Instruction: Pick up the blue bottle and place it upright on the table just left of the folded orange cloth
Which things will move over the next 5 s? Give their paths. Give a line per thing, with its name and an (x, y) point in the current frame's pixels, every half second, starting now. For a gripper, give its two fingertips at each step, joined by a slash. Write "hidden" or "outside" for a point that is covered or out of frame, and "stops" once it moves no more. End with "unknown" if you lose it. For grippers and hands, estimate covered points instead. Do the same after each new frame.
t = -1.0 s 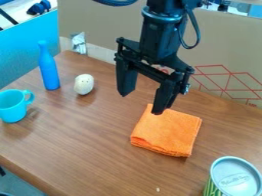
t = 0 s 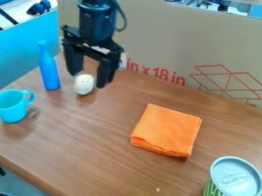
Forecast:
blue bottle: (49, 67) (49, 67) (49, 67) (49, 67) (49, 67) (49, 67) (49, 67) (49, 67) (51, 68) (72, 56) (117, 89)
black robot gripper: (75, 74)/(101, 87) (44, 57)/(71, 68) (5, 32)/(33, 40) (3, 36)/(25, 41) (8, 44)/(31, 47) (13, 48)/(36, 51) (27, 50)/(50, 53) (39, 51)/(59, 54) (42, 52)/(54, 54) (62, 40)/(72, 42) (108, 72)/(118, 75)

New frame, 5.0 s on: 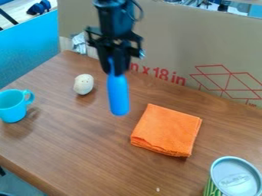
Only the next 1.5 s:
blue bottle: (117, 89) (123, 111) (117, 111) (112, 111)
black robot gripper: (108, 72)/(118, 75) (116, 94)/(126, 98) (111, 94)/(127, 99) (107, 93)/(128, 100)

